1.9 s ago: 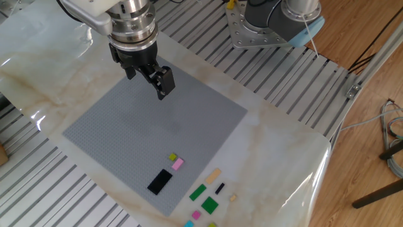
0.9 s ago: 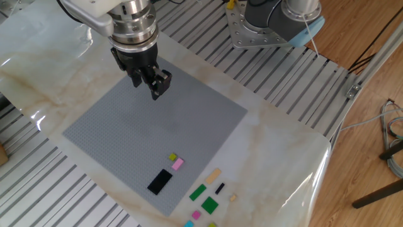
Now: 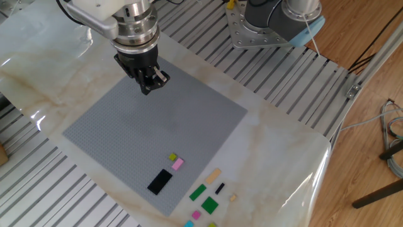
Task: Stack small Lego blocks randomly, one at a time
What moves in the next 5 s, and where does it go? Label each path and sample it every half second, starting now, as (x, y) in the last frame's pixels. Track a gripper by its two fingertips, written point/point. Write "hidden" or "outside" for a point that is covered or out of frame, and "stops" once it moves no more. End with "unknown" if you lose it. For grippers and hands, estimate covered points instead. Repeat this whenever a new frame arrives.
gripper: (147, 90)/(147, 89) (150, 92)/(149, 92) (151, 106)/(151, 106) (161, 118)/(160, 117) (170, 135)/(162, 131) (174, 146)/(165, 141) (186, 158)/(176, 151) (190, 161)/(180, 154) (199, 175)/(188, 168) (205, 182)/(194, 174) (211, 190)/(201, 182)

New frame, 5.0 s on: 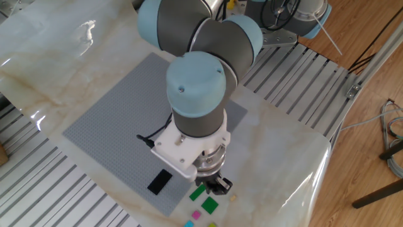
gripper: (211, 190)/(201, 182) (216, 194)/(207, 187) (222, 194)/(214, 187) (229, 199)/(222, 192) (233, 199)/(226, 192) (235, 200)/(229, 194) (238, 200)/(232, 193) (238, 201)/(232, 194) (238, 201)/(231, 195) (236, 200)/(232, 196) (235, 196)/(234, 195)

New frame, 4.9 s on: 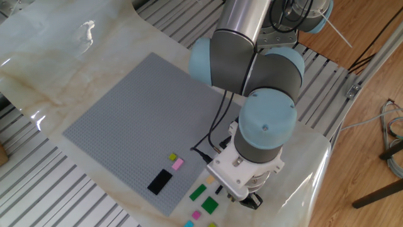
small tan Lego block: (232, 197) (226, 193) (219, 189) (212, 183) (199, 172) (187, 161) (178, 157) (172, 153) (167, 152) (164, 150) (163, 150)
gripper: (234, 197)/(234, 197) (236, 194)/(236, 194) (227, 194)/(227, 193) (214, 184)/(214, 184) (201, 172)/(201, 172) (188, 161)/(188, 161) (181, 158)/(180, 158) (173, 152)/(172, 152) (167, 151)/(167, 151) (166, 149)/(166, 149) (164, 150)/(163, 150)

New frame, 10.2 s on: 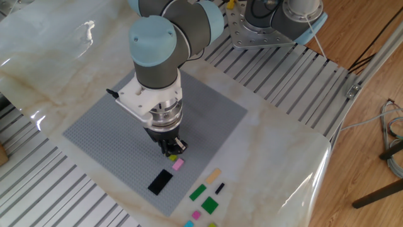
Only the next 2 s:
gripper: (168, 153)/(167, 153) (168, 153)/(168, 152) (167, 153)/(167, 153) (171, 154)/(164, 149) (173, 153)/(162, 146)

